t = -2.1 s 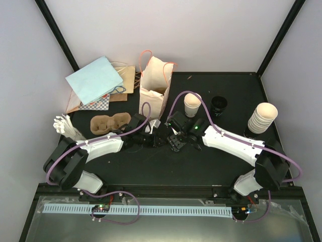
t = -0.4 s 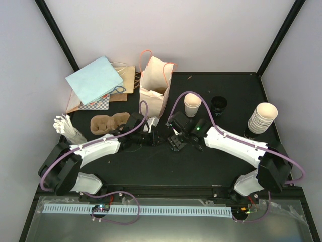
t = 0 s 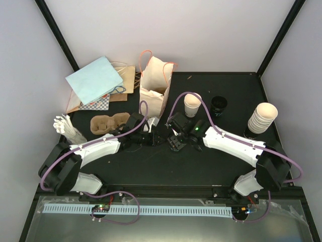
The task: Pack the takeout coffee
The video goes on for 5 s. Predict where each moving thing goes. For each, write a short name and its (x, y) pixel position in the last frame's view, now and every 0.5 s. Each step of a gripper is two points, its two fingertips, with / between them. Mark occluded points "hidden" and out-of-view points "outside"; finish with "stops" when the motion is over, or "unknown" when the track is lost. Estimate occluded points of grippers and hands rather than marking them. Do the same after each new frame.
black lidded coffee cup: (175, 143) (175, 143) (175, 142) (174, 142) (174, 141) (174, 141) (174, 141) (173, 142) (168, 148) (163, 155) (163, 155)
robot's left gripper: (163, 141)/(166, 140) (163, 141)/(166, 140) (163, 140)/(166, 140) (163, 140)/(166, 139) (163, 140)/(167, 139) (164, 139)/(167, 139) (166, 140)/(168, 139) (158, 139)/(163, 138) (151, 136)/(157, 135) (148, 149)/(153, 149) (150, 151)/(154, 151)
robot's right gripper: (171, 142)/(182, 134) (171, 142)/(182, 134) (171, 142)/(182, 134) (171, 142)/(181, 133) (170, 141)/(180, 133) (170, 141)/(181, 133) (170, 141)/(181, 133) (169, 142)/(179, 134) (164, 152)/(173, 142) (160, 159)/(168, 148) (159, 160)/(167, 148)

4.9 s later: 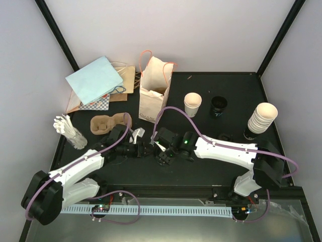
robot's left gripper: (150, 152)/(154, 151) (151, 150)/(155, 150) (153, 148)/(156, 148) (154, 149)/(156, 148) (154, 149)/(157, 148) (151, 148)/(154, 147) (147, 151)/(154, 149) (146, 150)/(154, 150) (145, 147)/(153, 148) (147, 152)/(155, 153) (148, 154)/(156, 154)

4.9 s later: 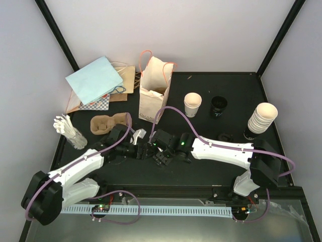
robot's left gripper: (148, 153)/(156, 153) (149, 154)/(156, 154) (149, 153)/(157, 153) (149, 153)/(157, 153) (148, 153)/(156, 153) (146, 147)/(156, 148) (151, 144)/(167, 153) (149, 150)/(168, 155) (150, 153)/(170, 153) (153, 153)/(174, 153) (154, 154)/(171, 154)
robot's right gripper: (157, 158)/(167, 147) (158, 159)/(169, 147) (160, 160)/(173, 145) (160, 158)/(173, 143) (161, 156)/(175, 141) (167, 145)/(183, 135) (182, 138)/(198, 134) stops

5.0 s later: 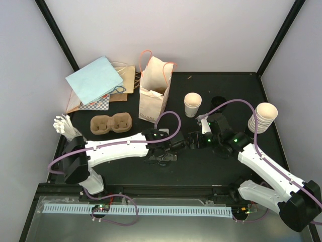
robot's left gripper: (154, 154)/(171, 154) (154, 152)/(169, 152) (154, 150)/(169, 151) (153, 150)/(168, 152) (154, 150)/(168, 152) (157, 149)/(171, 151) (158, 148)/(172, 152) (158, 147)/(175, 153) (159, 148)/(177, 155) (161, 145)/(179, 152) (142, 141)/(158, 141)
robot's right gripper: (183, 139)/(198, 136) (183, 139)/(197, 136) (181, 141)/(195, 137) (172, 145)/(183, 143) (165, 140)/(174, 139) (164, 139)/(171, 139) (167, 142)/(175, 140) (172, 141)/(181, 139) (174, 143)/(183, 141) (177, 142)/(187, 139) (175, 153)/(187, 147)

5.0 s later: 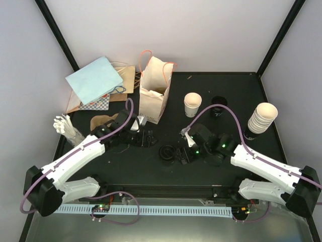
black lidded coffee cup: (168, 154) (168, 154) (168, 154) (166, 153) (163, 151) (159, 149) (160, 146) stops
robot's left gripper: (142, 141)/(158, 141) (152, 144)/(162, 144) (156, 144)/(164, 144) (157, 145)/(164, 145) (154, 144)/(162, 144) (147, 144)/(156, 144) (140, 143)/(149, 142) (142, 146)/(149, 145) (143, 149)/(150, 148) (144, 149)/(151, 148) (146, 149)/(152, 147)
robot's right gripper: (174, 156)/(186, 150) (172, 161)/(183, 156) (174, 158)/(180, 156) (174, 156)/(179, 155) (175, 152)/(179, 151) (170, 145)/(175, 143) (169, 139)/(175, 137) (165, 138)/(176, 132) (156, 146)/(169, 136) (155, 148)/(167, 138) (155, 147)/(166, 139)

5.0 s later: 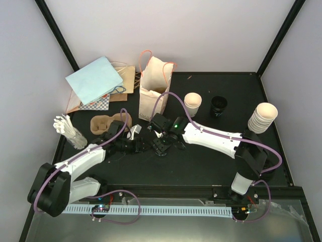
black lidded coffee cup: (160, 146) (161, 146) (162, 145) (162, 145) (163, 144) (168, 145) (177, 143) (183, 146) (184, 146) stops
robot's left gripper: (146, 149)/(152, 147) (147, 149)/(153, 147) (147, 148)/(152, 146) (147, 149)/(153, 146) (144, 148)/(151, 145) (136, 139)/(146, 137) (126, 126)/(142, 128) (121, 103)/(140, 104) (123, 85)/(143, 85) (124, 80)/(144, 81) (130, 75)/(146, 74)
robot's right gripper: (155, 147)/(166, 139) (156, 147)/(166, 139) (156, 147)/(166, 138) (156, 145)/(167, 137) (157, 145)/(167, 136) (161, 144)/(173, 137) (172, 143)/(184, 136) (178, 147)/(190, 140) (179, 146)/(191, 139) stops

